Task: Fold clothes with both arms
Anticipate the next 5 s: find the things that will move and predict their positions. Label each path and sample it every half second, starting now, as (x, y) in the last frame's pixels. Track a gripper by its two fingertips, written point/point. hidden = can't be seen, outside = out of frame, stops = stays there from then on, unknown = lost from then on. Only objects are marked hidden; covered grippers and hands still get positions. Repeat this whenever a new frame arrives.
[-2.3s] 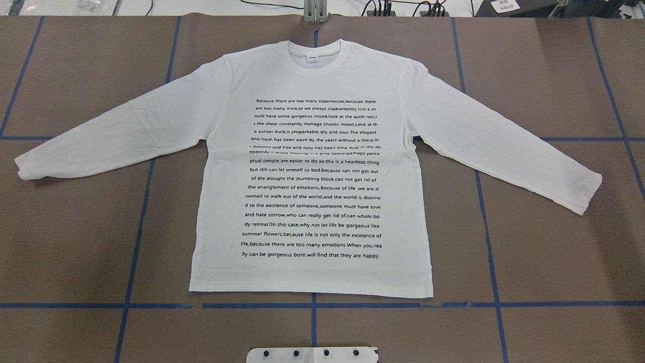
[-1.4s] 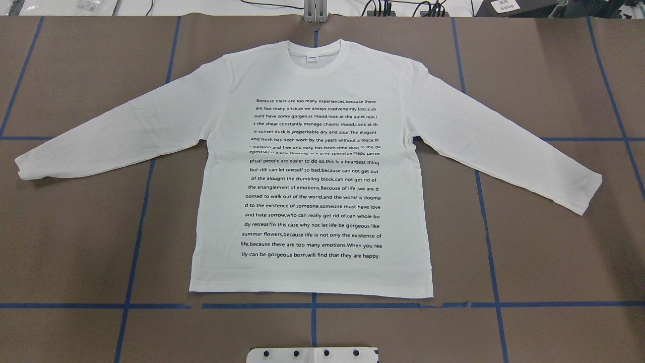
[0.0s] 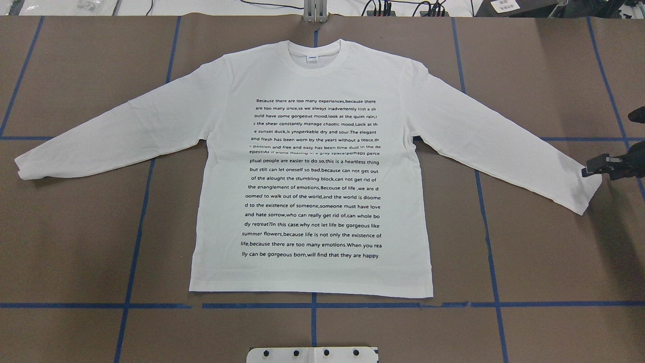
white printed long-sleeve shirt: (310, 164) (310, 164) (310, 164) (310, 164) (308, 163) (304, 162) (295, 162) (289, 164) stops
robot's right gripper: (583, 173)/(610, 176) (584, 178)/(607, 180) (586, 178)/(596, 179) (583, 171)/(584, 171) (565, 137)/(566, 137) (521, 77)/(522, 77) (439, 28)/(440, 28) (325, 38)/(326, 38) (269, 60)/(270, 60) (246, 59)/(247, 59) (222, 51)/(245, 56)

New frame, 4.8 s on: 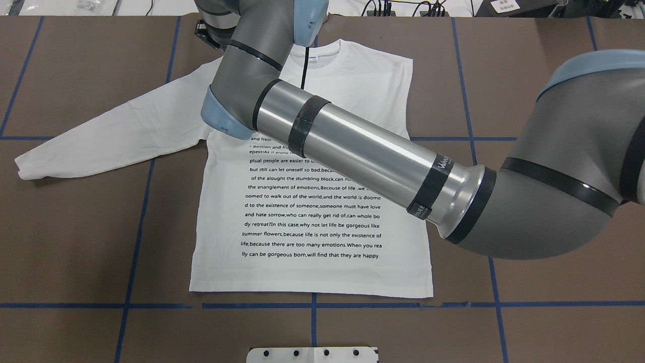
robot's left gripper: outside outside outside outside outside outside/(22, 176) (7, 173)/(33, 176) (17, 170)/(43, 173) (28, 173)/(38, 174) (43, 169)/(43, 169) (87, 117)/(87, 117)
robot's right gripper: (237, 57)/(242, 58) (215, 42)/(254, 51) (295, 22)/(338, 26) (428, 31)/(468, 27) (549, 59)/(587, 51) (586, 77)/(623, 68) stops

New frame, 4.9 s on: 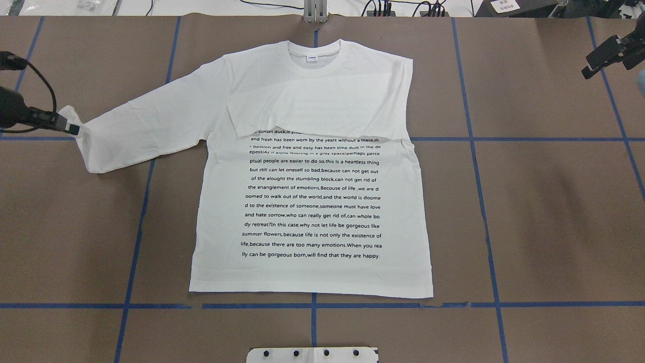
white printed long-sleeve shirt: (290, 166) (299, 166) (307, 169) (312, 172) stops
robot's left gripper: (77, 131)/(78, 131) (142, 54)/(143, 54) (223, 17)/(224, 17) (315, 44)/(316, 43) (367, 110)/(369, 110) (385, 147)/(410, 146) (336, 128)/(372, 128) (251, 88)/(284, 97) (174, 58)/(201, 73) (157, 54)/(183, 71) (156, 55)/(182, 72)
robot's right gripper: (586, 75)/(623, 67) (587, 78)/(625, 70) (588, 79)/(625, 71) (588, 79)/(625, 71) (588, 79)/(625, 71) (583, 77)/(621, 70) (518, 79)/(557, 76) (429, 90)/(469, 90) (352, 93)/(390, 95) (320, 111)/(355, 111) (315, 123)/(348, 121)

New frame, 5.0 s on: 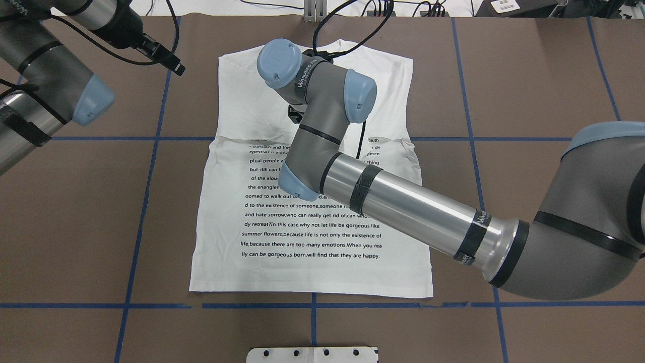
robot's right gripper: (314, 124)/(347, 121) (300, 119)/(331, 115) (305, 125)/(322, 125) (314, 131)/(332, 130) (320, 134)/(337, 132) (322, 134)/(339, 132) (326, 135)/(339, 133) (325, 135)/(336, 133) (328, 137)/(339, 136) (333, 136)/(334, 136) (351, 125)/(351, 125)

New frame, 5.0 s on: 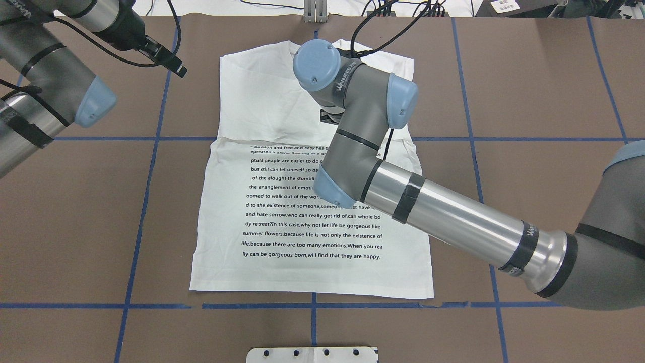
robot's left gripper: (158, 57)/(184, 73) (158, 57)/(184, 74) (160, 56)/(186, 73) (160, 56)/(186, 72) (150, 76)/(179, 89) (154, 149)/(187, 158) (164, 228)/(198, 233) (179, 272)/(210, 274) (182, 280)/(210, 282) (187, 282)/(207, 284) (195, 282)/(207, 283)
robot's right gripper: (354, 124)/(355, 124) (393, 120)/(394, 120) (413, 120)/(414, 120) (398, 118)/(421, 113) (404, 136)/(441, 134) (420, 197)/(461, 202) (419, 247)/(458, 253) (420, 254)/(459, 260) stops

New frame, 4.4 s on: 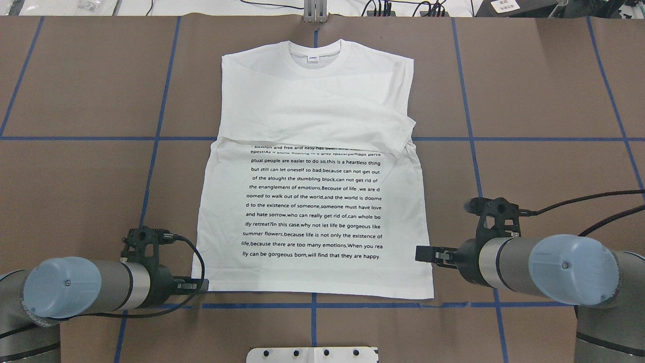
robot's left gripper: (185, 282)/(208, 283) (190, 282)/(209, 283) (202, 282)/(203, 282) (211, 280)/(212, 280) (215, 277)/(216, 277) stops
robot's right gripper: (419, 254)/(458, 260) (419, 254)/(458, 261) (419, 256)/(458, 263) (419, 266)/(456, 282) (425, 273)/(455, 295) (414, 276)/(439, 298) (414, 282)/(439, 302) (417, 283)/(438, 300) (422, 289)/(434, 298) stops

